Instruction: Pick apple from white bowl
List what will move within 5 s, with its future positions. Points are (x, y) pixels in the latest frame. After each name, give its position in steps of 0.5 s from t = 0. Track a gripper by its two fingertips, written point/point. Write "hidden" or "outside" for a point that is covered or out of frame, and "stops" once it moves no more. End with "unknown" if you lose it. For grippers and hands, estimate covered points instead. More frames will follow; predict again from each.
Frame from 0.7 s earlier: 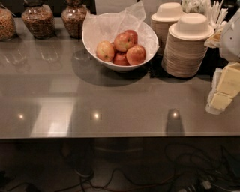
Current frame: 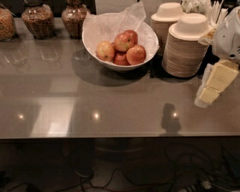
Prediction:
robot gripper with yellow fingers: (200, 105)/(200, 40) (176, 88)/(187, 31) (153, 72)/(175, 23) (139, 61)/(160, 21) (134, 59)/(154, 22) (133, 58)/(154, 24) (130, 56)/(153, 27) (127, 55)/(151, 29) (127, 56)/(149, 32) (126, 58)/(147, 36) (125, 61)/(145, 40)

